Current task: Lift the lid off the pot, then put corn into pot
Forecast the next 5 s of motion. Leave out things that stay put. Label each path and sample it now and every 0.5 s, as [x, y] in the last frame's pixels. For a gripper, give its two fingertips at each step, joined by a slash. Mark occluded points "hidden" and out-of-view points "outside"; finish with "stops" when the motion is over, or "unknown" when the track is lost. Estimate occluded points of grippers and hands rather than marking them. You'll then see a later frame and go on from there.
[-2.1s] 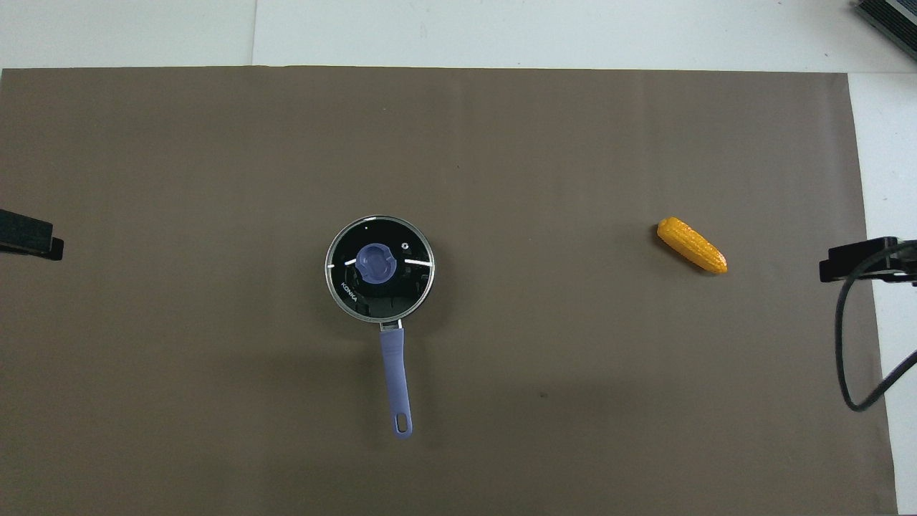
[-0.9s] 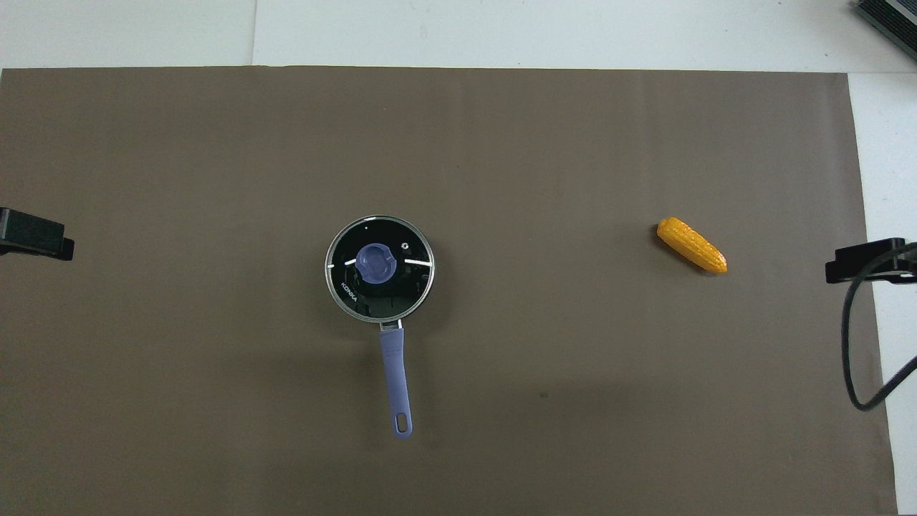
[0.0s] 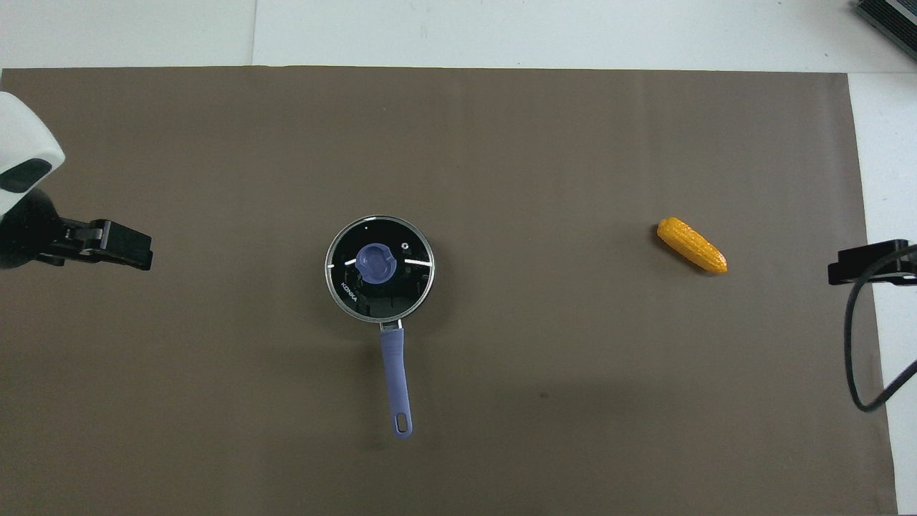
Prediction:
glass lid with blue knob: [380, 268] [380, 268] [380, 268] [380, 268] [380, 268] [380, 268] [380, 267] [382, 262] [358, 245] [254, 230] [164, 238]
robot's left gripper: [151, 259]/[69, 256] [238, 262]/[163, 264] [323, 266]/[256, 273] [392, 270]/[332, 277] [400, 267]/[344, 273] [400, 264]/[344, 269] [393, 265]/[355, 267] [397, 255]/[358, 257] [349, 229]/[306, 228] [236, 217]/[194, 208] [164, 238]/[124, 227]
robot's right gripper: outside/[836, 276] outside/[836, 277] outside/[837, 277] outside/[836, 277] outside/[836, 278] outside/[837, 278] outside/[838, 278] outside/[840, 280] [839, 249]/[772, 261] [768, 221]/[724, 252] [712, 223]/[677, 257]

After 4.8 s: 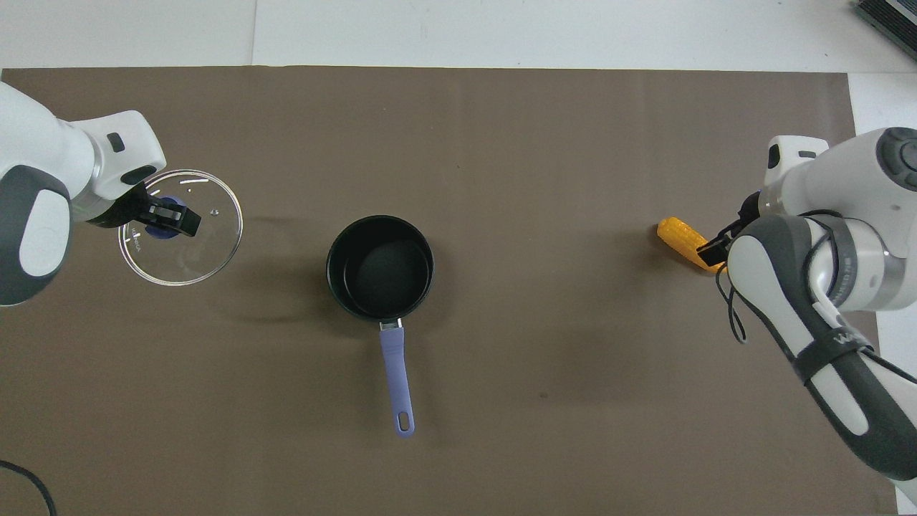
glass lid with blue knob: [181, 226] [146, 249] [139, 272] [145, 278] stops
yellow corn cob: [692, 245] [692, 245] [692, 245] [698, 240] [710, 230] [713, 221] [602, 237] [468, 263] [406, 266] [385, 265] [385, 266]
robot's left gripper: [192, 226]/[150, 215] [140, 250]/[102, 238] [141, 278]/[106, 269] [148, 273]/[95, 260] [150, 238]/[92, 229] [155, 218]/[90, 221] [112, 219]/[37, 224] [86, 228]/[6, 234] [76, 235]/outside stops
robot's right gripper: [743, 218]/[704, 252] [704, 223]/[671, 257] [700, 230]/[670, 263] [694, 239]/[681, 252] [725, 220]/[707, 231] [699, 212]/[677, 218] [552, 237]/[528, 239] [447, 261]/[425, 259] [397, 252]/[376, 249] [397, 257]/[376, 255] [392, 264]/[370, 261]

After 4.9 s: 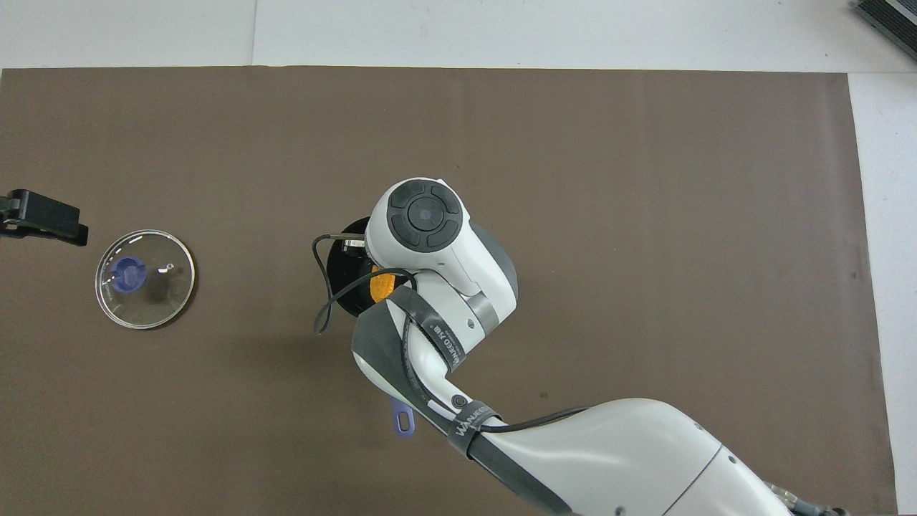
robot's right gripper: [391, 265]/[370, 262] [408, 259]/[358, 253] [468, 224]/[409, 212] [596, 183]/[532, 173] [692, 189]/[618, 172] [778, 246]/[691, 221] outside/[842, 255] outside/[862, 268] [889, 271]/[803, 262] outside/[843, 257] outside/[840, 252]

